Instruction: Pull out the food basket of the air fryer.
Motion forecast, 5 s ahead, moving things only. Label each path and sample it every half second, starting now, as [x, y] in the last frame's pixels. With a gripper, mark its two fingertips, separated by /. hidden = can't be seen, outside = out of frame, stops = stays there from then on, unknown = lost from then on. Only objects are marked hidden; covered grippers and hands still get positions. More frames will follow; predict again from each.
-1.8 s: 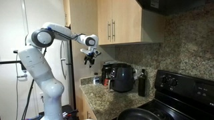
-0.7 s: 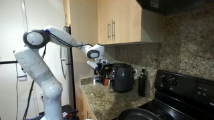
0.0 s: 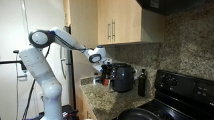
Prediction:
gripper: [109, 77]/[104, 74] [113, 79]/[109, 76] [114, 80]/[110, 76] stops

